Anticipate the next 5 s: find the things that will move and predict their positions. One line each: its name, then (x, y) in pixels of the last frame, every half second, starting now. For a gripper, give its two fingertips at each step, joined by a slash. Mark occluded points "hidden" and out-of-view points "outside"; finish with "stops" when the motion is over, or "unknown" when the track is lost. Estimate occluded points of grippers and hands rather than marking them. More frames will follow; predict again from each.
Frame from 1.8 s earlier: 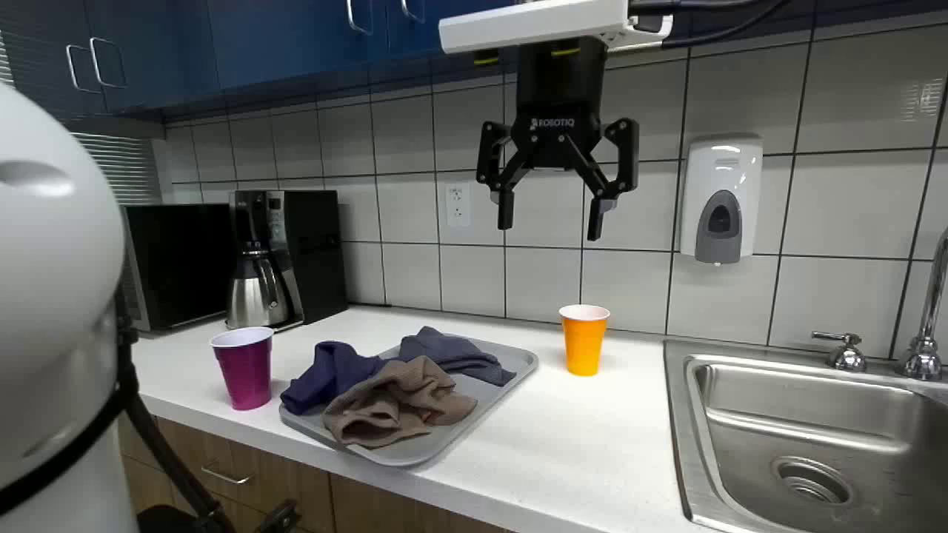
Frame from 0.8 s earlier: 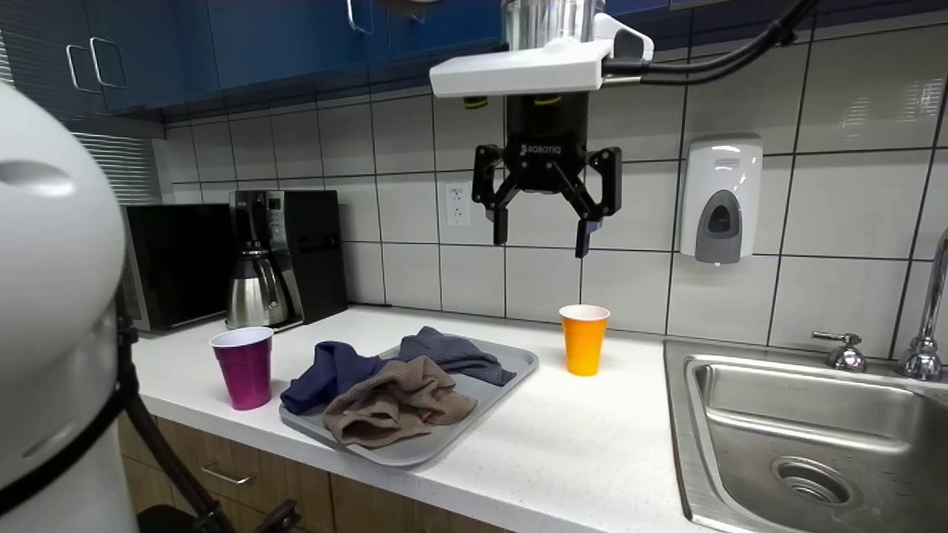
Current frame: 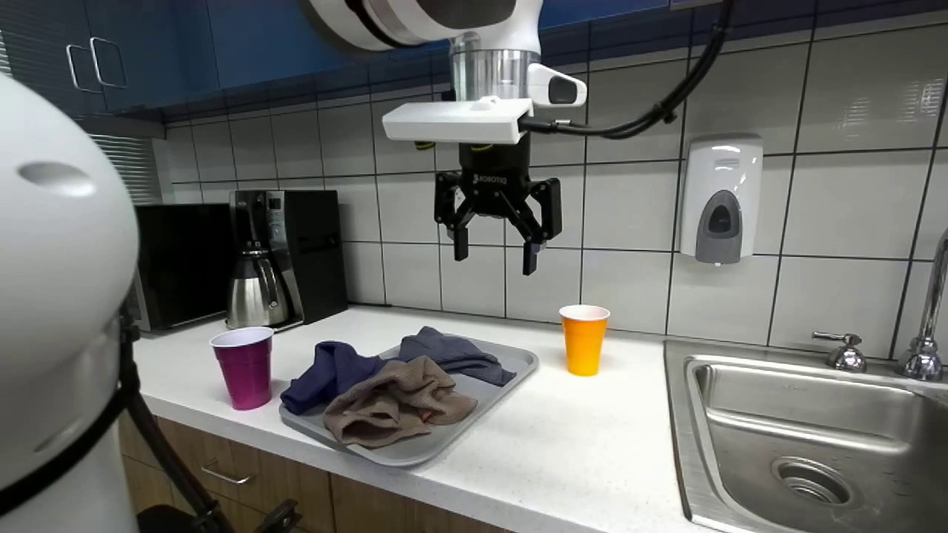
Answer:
brown towel: (397, 403) (397, 403) (397, 403) (397, 403) (397, 403) (397, 404) (397, 406) (398, 406) (402, 402) (410, 394) (427, 378)
gripper: (531, 272)/(465, 261) (494, 286)/(438, 274) (467, 315)/(417, 303) (453, 351)/(405, 339) (444, 368)/(399, 357) (437, 381)/(393, 369) (430, 391)/(388, 378) (424, 398)/(394, 388) (416, 396)/(410, 394) (424, 366)/(421, 365) (441, 332)/(438, 332)

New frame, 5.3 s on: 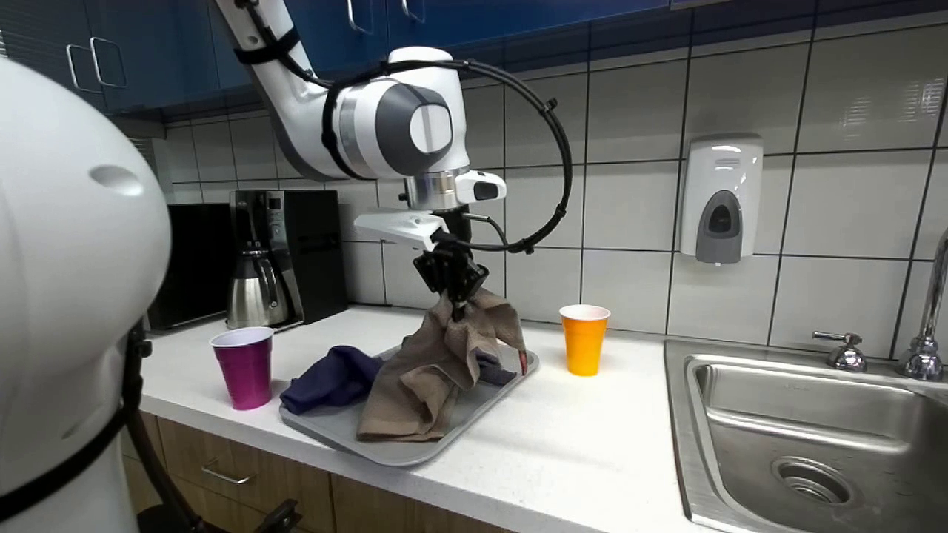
brown towel: (438, 369) (479, 352) (516, 356) (553, 362) (575, 369) (582, 377) (573, 394) (558, 411) (547, 421) (541, 427) (538, 427)
gripper: (457, 320)/(454, 319) (501, 302)/(498, 301) (541, 303)/(538, 302) (571, 309)/(568, 308) (589, 318)/(586, 317) (599, 326)/(595, 324) (581, 345)/(577, 343) (567, 370)/(564, 368) (557, 390)/(554, 389) (550, 403)/(544, 401) (562, 403)/(526, 390)

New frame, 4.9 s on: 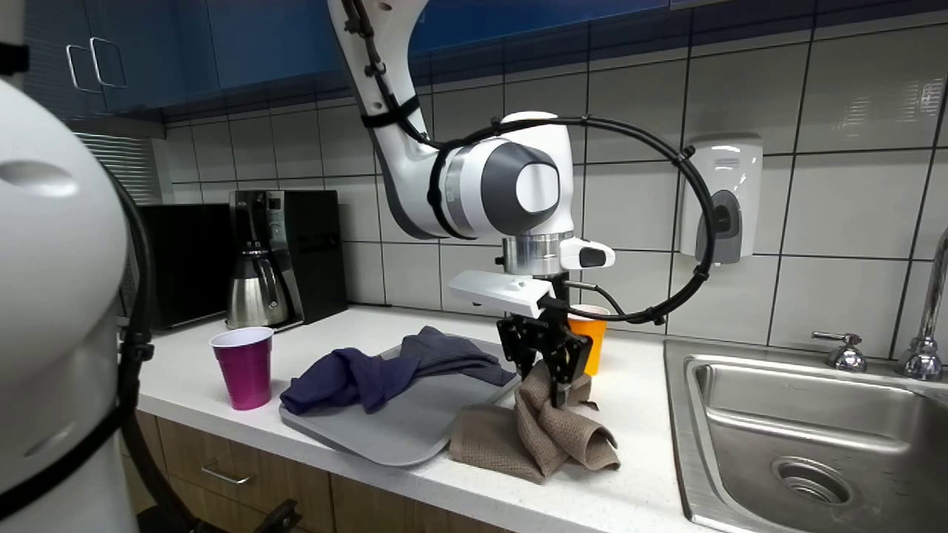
gripper: (558, 405)/(531, 395) (570, 384)/(518, 367) (564, 355)/(513, 341) (540, 334)/(491, 323) (500, 323)/(454, 315) (468, 313)/(423, 307) (436, 308)/(392, 303) (406, 310)/(363, 304) (384, 320)/(341, 313) (369, 331)/(327, 324) (363, 349)/(322, 342)

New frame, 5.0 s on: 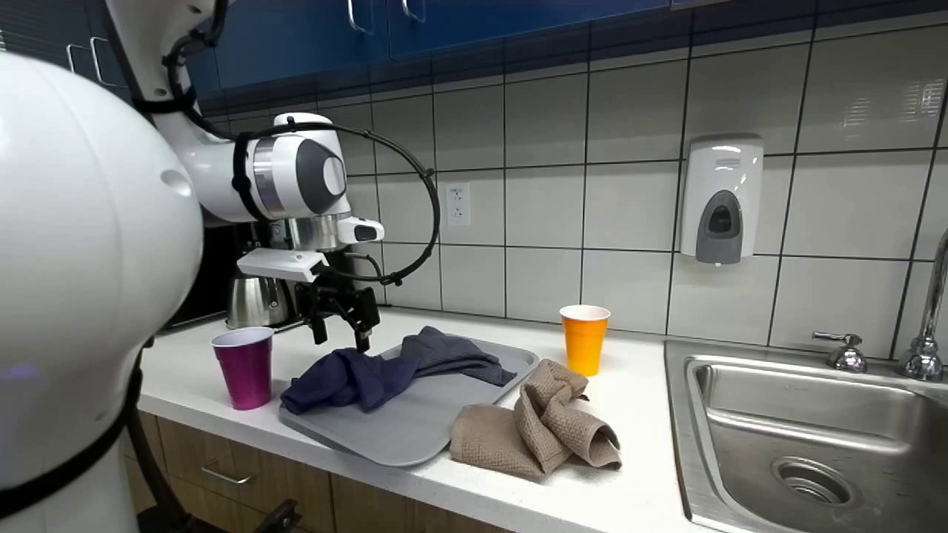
navy blue cloth: (348, 381) (348, 381) (348, 382) (348, 382) (350, 381) (352, 375) (354, 358) (358, 335) (353, 318) (341, 311) (330, 316)
gripper: (363, 349)/(322, 342) (364, 359)/(323, 352) (365, 365)/(325, 358) (366, 374)/(327, 367) (361, 377)/(343, 373) (354, 373)/(351, 372) (357, 354)/(353, 354) (359, 320)/(355, 320) (352, 298)/(349, 298) (338, 296)/(334, 296) (321, 304)/(317, 304)

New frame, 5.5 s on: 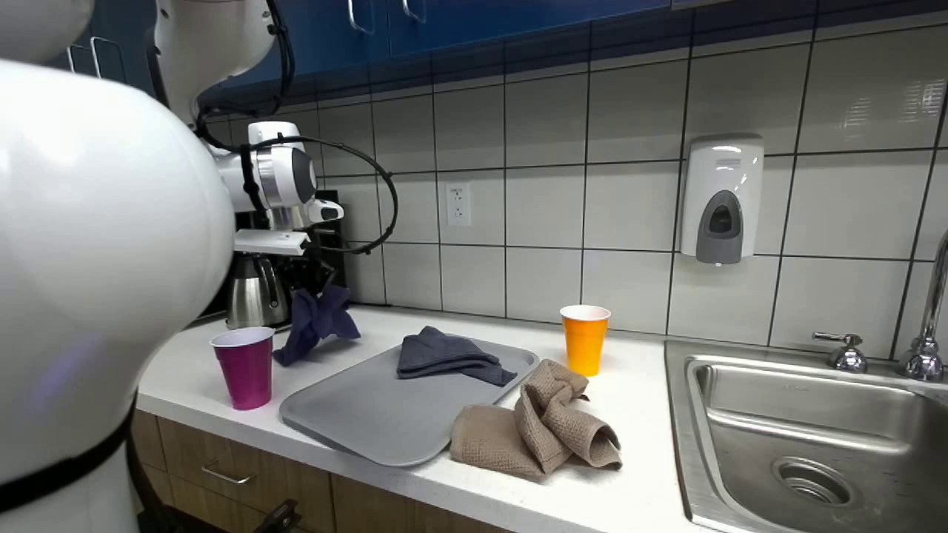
navy blue cloth: (317, 321) (323, 332) (329, 343) stops
gripper: (316, 306)/(312, 306) (326, 319)/(323, 319) (335, 333)/(331, 333) (344, 334)/(328, 334) (358, 319)/(324, 318) (368, 309)/(332, 308) (378, 304)/(342, 303) (400, 309)/(364, 307) (399, 309)/(363, 307) (414, 313)/(378, 310) (427, 326)/(390, 324)

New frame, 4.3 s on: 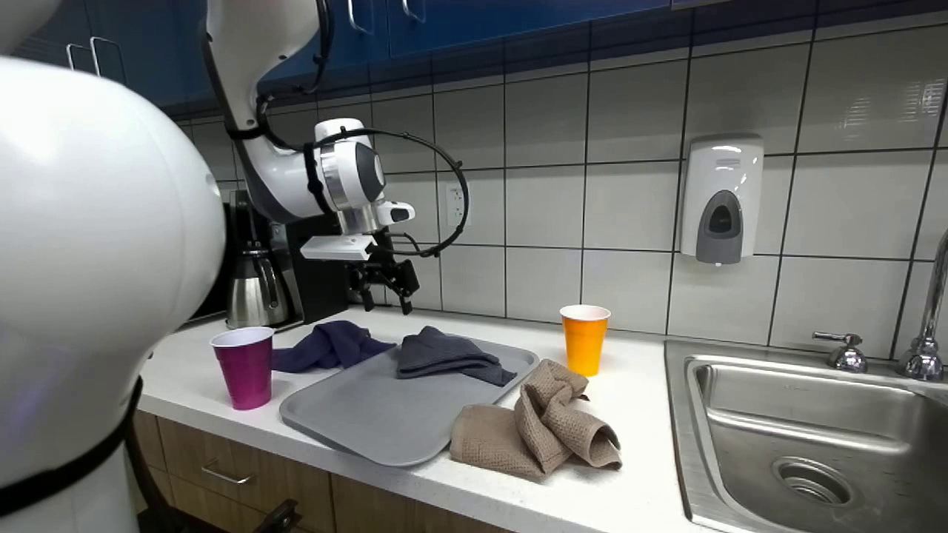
dark gray cloth: (449, 355) (449, 355) (449, 356) (449, 358) (450, 358) (452, 358) (454, 357) (456, 356) (460, 351) (464, 343) (467, 335)
gripper: (407, 311)/(371, 309) (425, 320)/(388, 317) (427, 339)/(390, 336) (433, 348)/(397, 345) (443, 353)/(409, 349) (446, 358)/(421, 355) (439, 354)/(433, 353) (439, 353)/(434, 352) (445, 344)/(440, 343) (452, 329)/(447, 329) (454, 320)/(450, 319)

